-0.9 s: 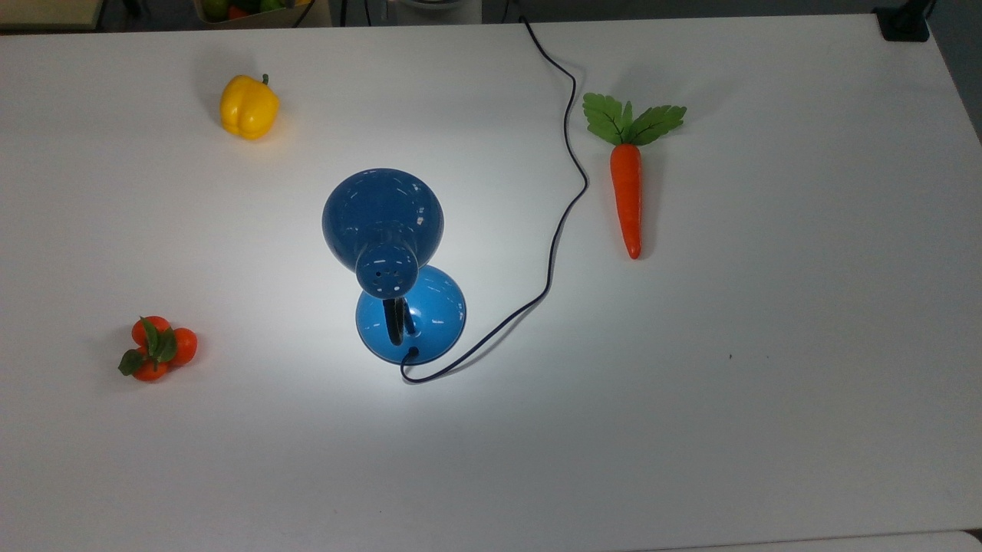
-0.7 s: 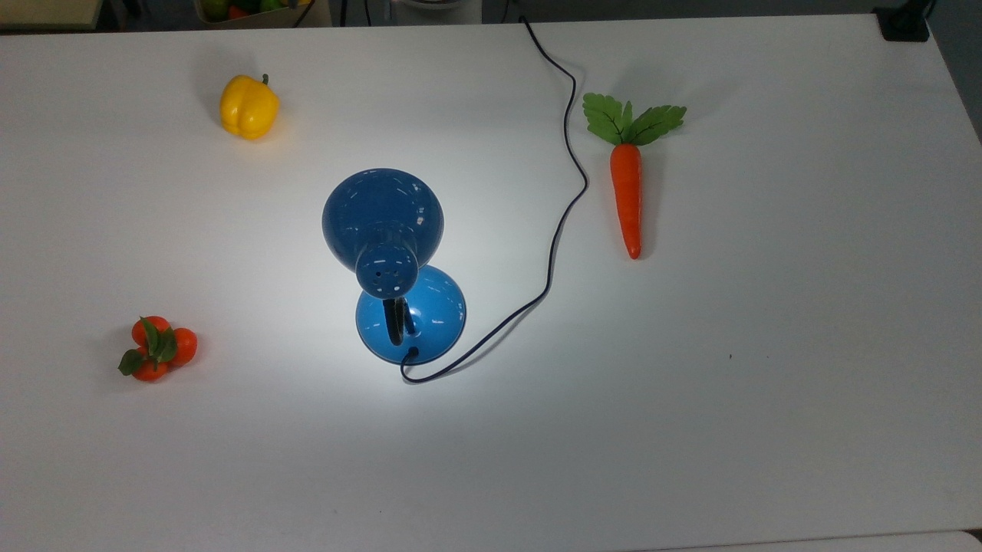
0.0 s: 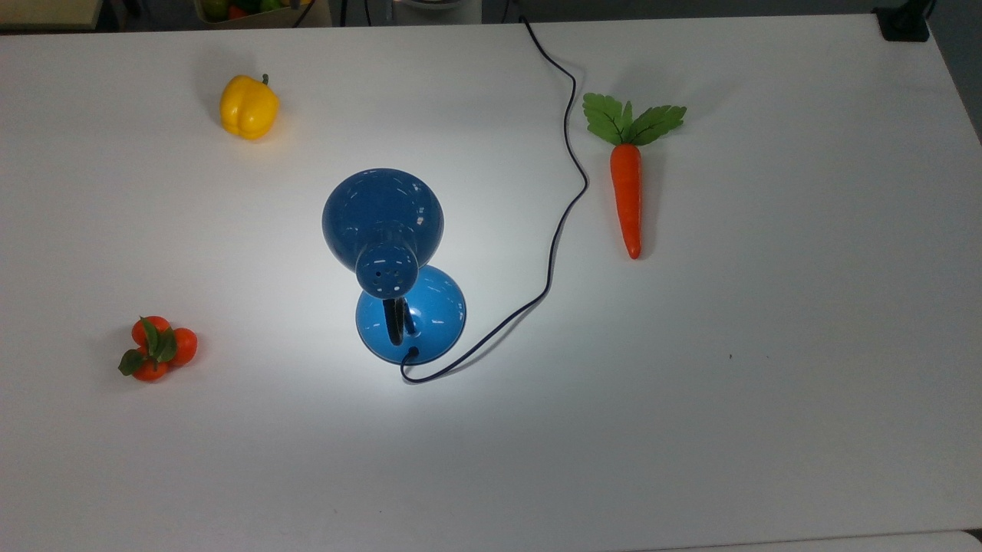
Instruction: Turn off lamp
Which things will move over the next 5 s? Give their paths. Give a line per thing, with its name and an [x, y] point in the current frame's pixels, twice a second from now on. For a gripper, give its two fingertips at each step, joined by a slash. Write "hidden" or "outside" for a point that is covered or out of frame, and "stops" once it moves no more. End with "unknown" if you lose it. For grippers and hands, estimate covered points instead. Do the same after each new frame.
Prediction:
black robot gripper: outside outside [341, 25]/[347, 25] [342, 31]/[349, 31] [349, 80]/[356, 80] [363, 155]/[370, 155] [376, 208]/[382, 208] [399, 254]/[406, 254] [405, 276]/[411, 276] stops

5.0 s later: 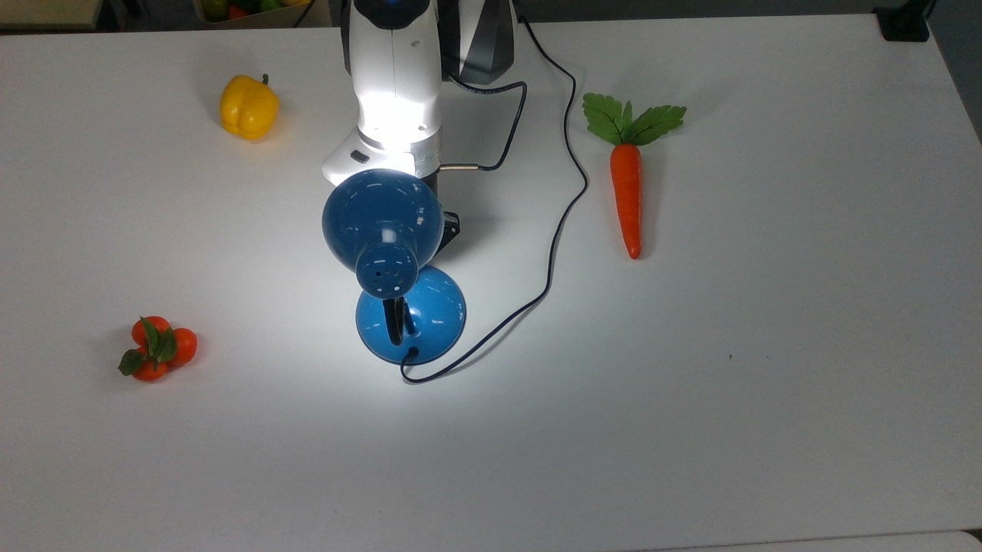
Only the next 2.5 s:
black robot gripper: [405, 281]/[411, 281] [404, 267]/[410, 267] [396, 215]/[403, 215] [385, 135]/[392, 135] [374, 72]/[381, 72] [367, 34]/[374, 34]

